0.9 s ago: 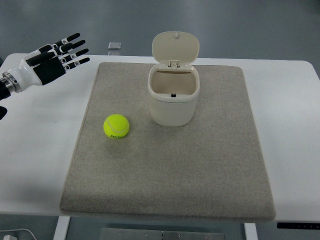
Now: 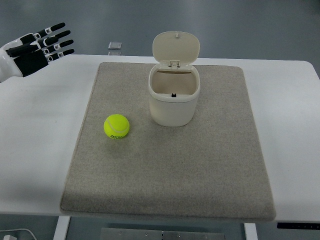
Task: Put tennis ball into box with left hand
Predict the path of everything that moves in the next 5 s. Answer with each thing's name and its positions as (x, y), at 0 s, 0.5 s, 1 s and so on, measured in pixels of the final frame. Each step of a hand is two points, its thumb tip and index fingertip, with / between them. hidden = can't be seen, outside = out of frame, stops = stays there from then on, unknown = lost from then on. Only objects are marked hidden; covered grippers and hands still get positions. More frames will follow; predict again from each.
yellow tennis ball: (116, 126) (116, 126) (116, 126) (116, 126) (116, 126) (116, 126) (116, 125) (120, 110) (129, 72) (158, 77) (172, 80)
black and white robot hand: (58, 39)/(65, 24) (74, 81)/(84, 45) (83, 117)/(107, 78) (92, 134)/(124, 100) (102, 140)/(134, 111) (106, 140)/(134, 116) (108, 138)/(132, 119) (113, 122)/(135, 106) (121, 86)/(147, 69) (149, 88)/(176, 75) (161, 89)/(188, 75)

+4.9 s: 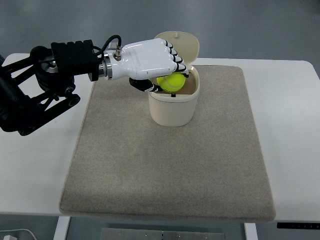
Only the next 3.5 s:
yellow tennis ball: (171, 79) (175, 91) (176, 92) (178, 93) stops
black and white robot hand: (162, 89)/(188, 76) (154, 87)/(190, 68) (122, 69)/(143, 45) (90, 52)/(97, 23) (64, 38)/(61, 7) (64, 35)/(65, 12) (63, 33)/(69, 18) (63, 31)/(71, 21)

